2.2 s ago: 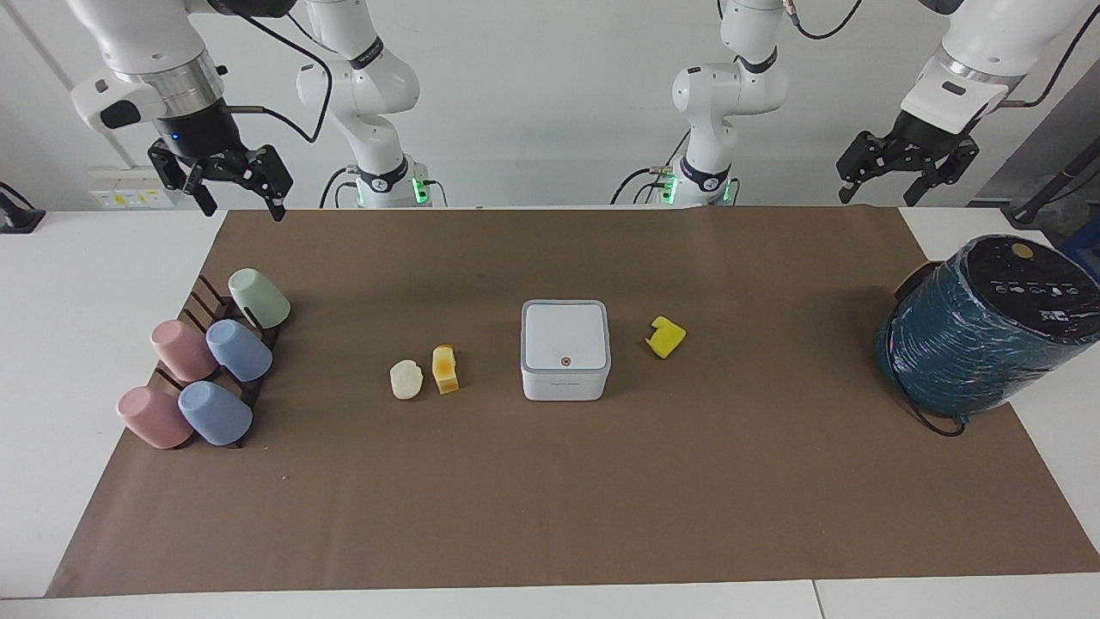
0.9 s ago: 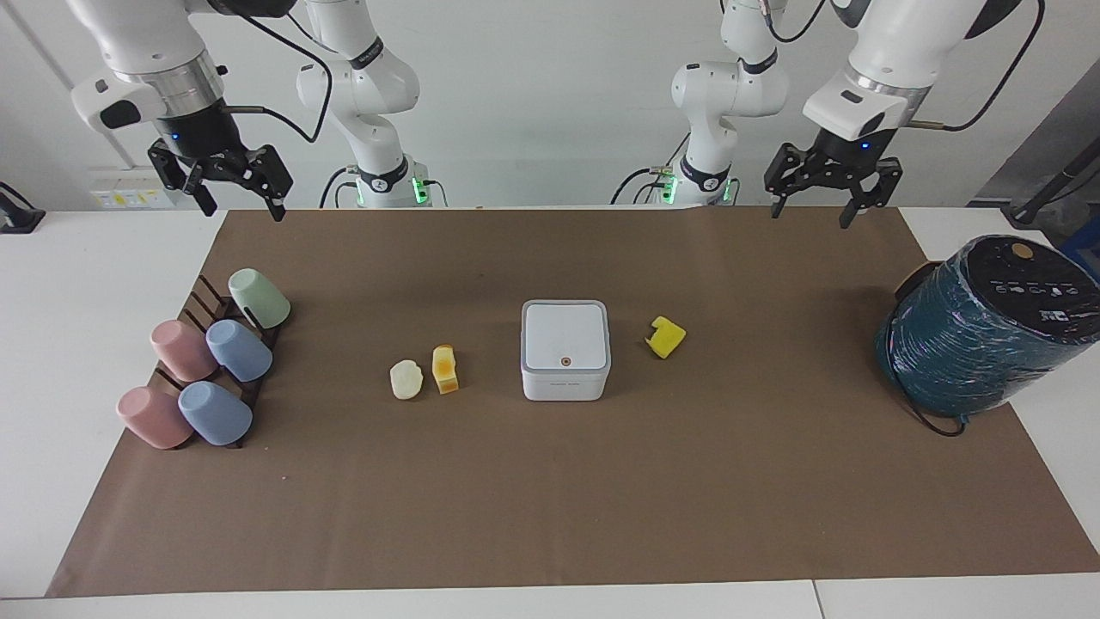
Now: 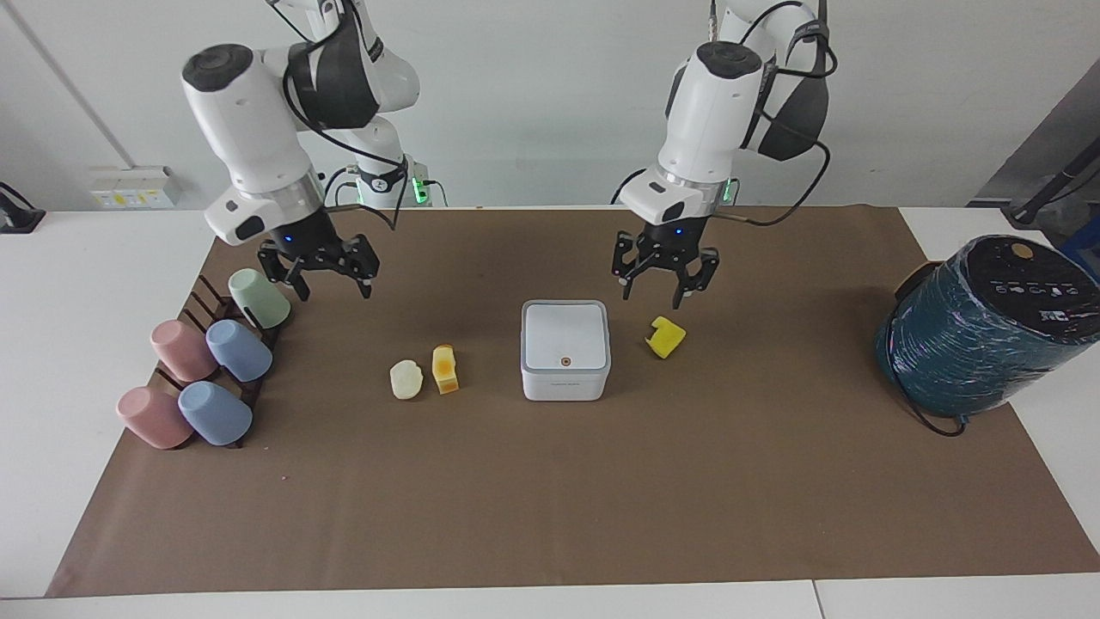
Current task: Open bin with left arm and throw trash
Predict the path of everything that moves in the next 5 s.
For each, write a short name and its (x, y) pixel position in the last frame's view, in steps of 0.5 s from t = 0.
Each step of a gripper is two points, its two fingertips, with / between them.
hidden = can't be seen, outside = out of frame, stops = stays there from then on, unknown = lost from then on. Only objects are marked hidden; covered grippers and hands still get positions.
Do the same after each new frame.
orange-yellow sponge piece: (445, 370) (445, 370) (445, 370) (446, 373) (437, 368) (436, 347) (492, 335) (546, 342) (550, 351) stops
robot's left gripper: (627, 295)/(676, 304) (602, 338)/(603, 338) (589, 351)/(590, 351) (567, 357)/(568, 358) (566, 357)/(567, 357) (589, 324)/(590, 324) (639, 291)/(639, 292) (650, 322)/(674, 326) (657, 334)/(688, 341) (648, 334)/(687, 343) (663, 340)/(664, 341)
robot's right gripper: (308, 296)/(365, 294) (393, 358)/(443, 352) (416, 371)/(461, 363) (446, 378)/(459, 376) (435, 368)/(438, 368) (430, 347)/(433, 347) (489, 331)/(491, 331) (557, 344)/(561, 345) (544, 340)/(571, 349) (499, 343)/(537, 351) (373, 374)/(424, 371)

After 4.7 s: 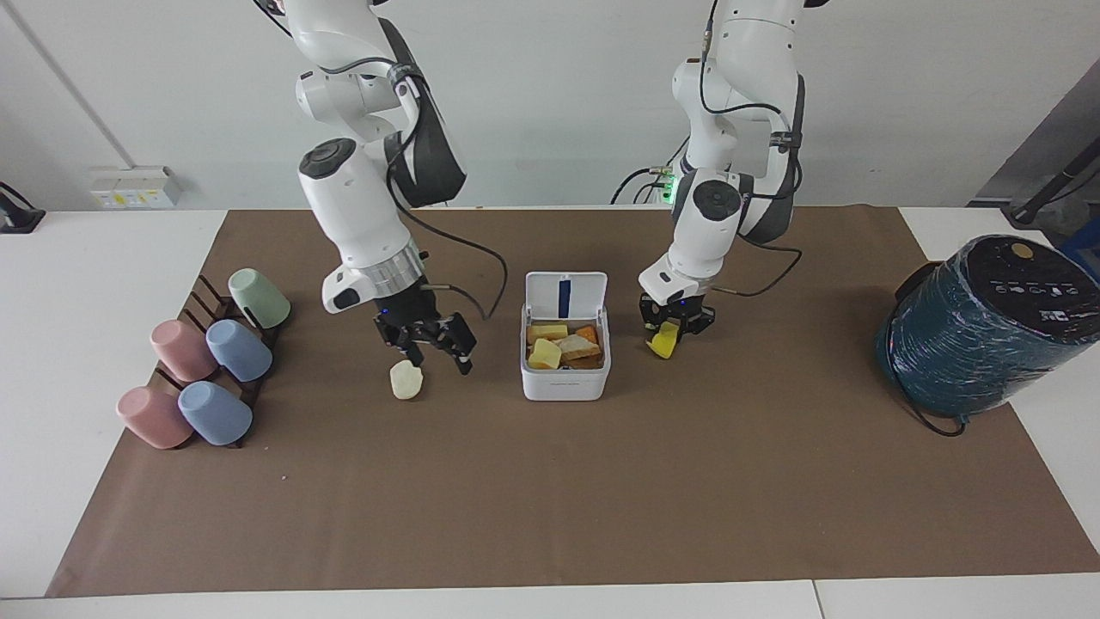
bright yellow sponge piece: (663, 340) (658, 354) (643, 366) (558, 334) (564, 347) (564, 347) (564, 347) (564, 347) (570, 344) stops
cream sponge piece: (406, 380) (406, 380) (406, 380) (402, 383) (397, 383) (449, 350) (542, 334) (565, 325) (583, 333) stops
robot's left gripper: (654, 336)/(677, 341) (663, 349)/(664, 350) (647, 361)/(648, 361) (565, 331)/(571, 333) (556, 317)/(600, 336) (624, 314)/(675, 328) (712, 305)/(767, 310) (789, 275)/(845, 275) (841, 248)/(901, 246) (835, 248)/(894, 246) (833, 246)/(891, 244)
robot's right gripper: (421, 364)/(465, 370) (368, 374)/(419, 367) (374, 379)/(422, 371) (393, 381)/(416, 377) (399, 375)/(406, 375) (458, 339)/(464, 339) (556, 325)/(562, 326) (575, 316)/(581, 317) (565, 312)/(590, 317) (545, 316)/(585, 322) (422, 350)/(472, 357)

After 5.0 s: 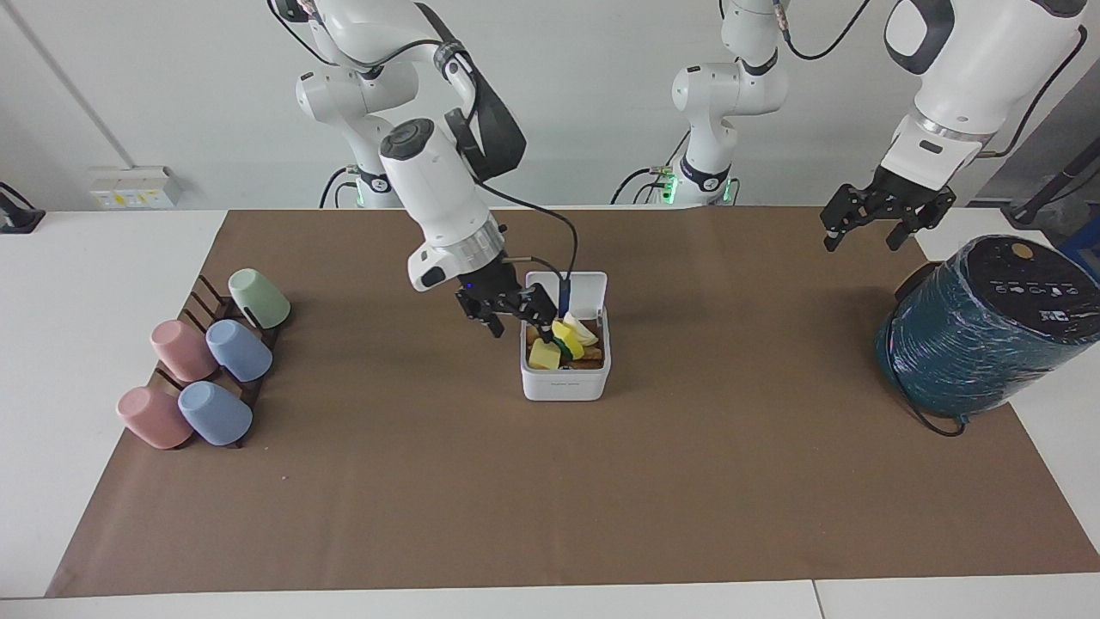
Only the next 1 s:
robot's right gripper: (413, 349)/(464, 356) (290, 293)/(345, 304) (199, 224)/(259, 233)

